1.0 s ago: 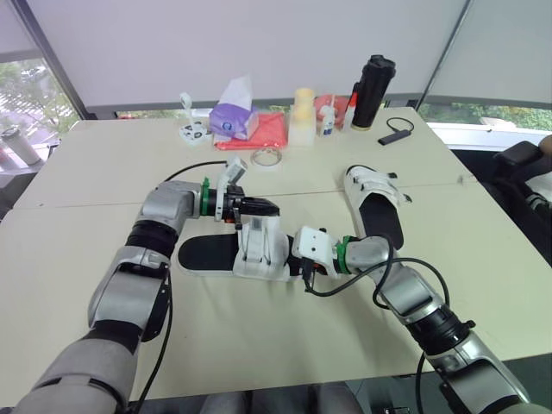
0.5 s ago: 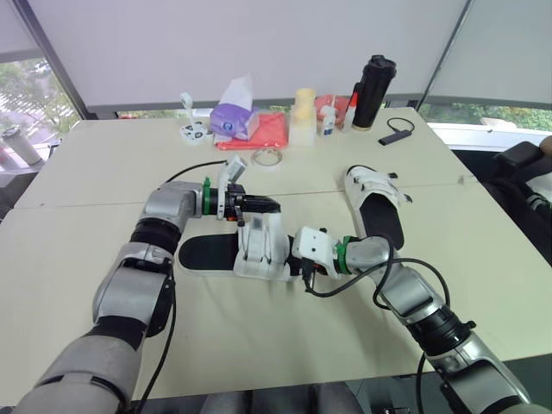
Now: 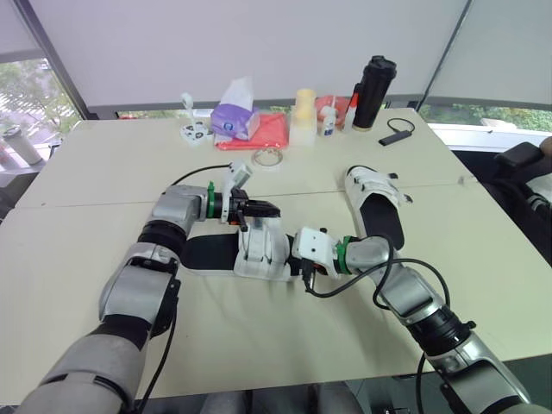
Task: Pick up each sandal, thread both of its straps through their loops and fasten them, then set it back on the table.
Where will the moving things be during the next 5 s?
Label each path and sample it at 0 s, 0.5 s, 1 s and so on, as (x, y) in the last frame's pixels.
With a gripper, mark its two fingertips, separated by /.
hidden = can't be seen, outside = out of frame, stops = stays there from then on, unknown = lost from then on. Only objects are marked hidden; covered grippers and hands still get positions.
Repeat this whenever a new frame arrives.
white sandal with black insole: (248, 253) (248, 253) (248, 253) (248, 253) (248, 253) (248, 253) (248, 253) (248, 253) (250, 251) (251, 249) (243, 240)
left gripper: (279, 211)/(279, 216) (277, 214)/(278, 223) (271, 213)/(277, 231) (264, 213)/(273, 239) (250, 214)/(260, 242) (236, 215)/(247, 245) (235, 213)/(240, 247) (245, 212)/(239, 249) (258, 221)/(252, 247) (273, 231)/(267, 244) (269, 226)/(265, 231)
right gripper: (268, 249)/(268, 254) (268, 250)/(268, 255) (267, 251)/(267, 256) (267, 252)/(267, 257) (269, 251)/(269, 256) (271, 250)/(271, 255) (288, 251)/(288, 256) (305, 252)/(305, 256) (310, 249)/(310, 253) (311, 245)/(311, 249) (309, 243)/(309, 247)

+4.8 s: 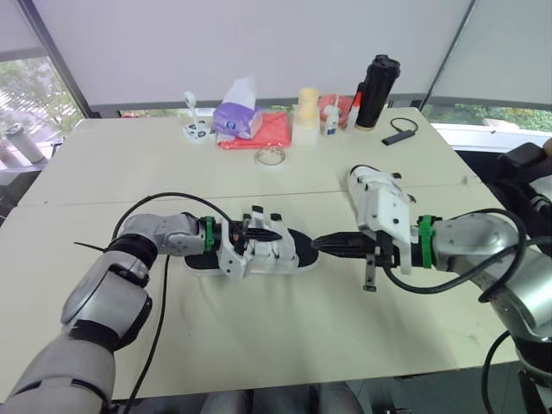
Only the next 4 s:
white sandal with black insole: (252, 248) (230, 228) (209, 207) (210, 203) (211, 204) (215, 212) (215, 222) stops
left gripper: (282, 237)/(277, 242) (249, 209)/(247, 215) (216, 180)/(216, 187) (214, 174)/(215, 181) (208, 159)/(218, 185) (213, 171)/(224, 200) (210, 185)/(223, 216) (195, 187)/(216, 227) (204, 203)/(224, 237)
right gripper: (311, 242)/(311, 247) (305, 244)/(305, 248) (300, 246)/(300, 250) (297, 247)/(297, 250) (297, 247)/(297, 251) (299, 248)/(299, 251) (300, 248)/(300, 252) (301, 249)/(301, 253) (309, 248)/(309, 251)

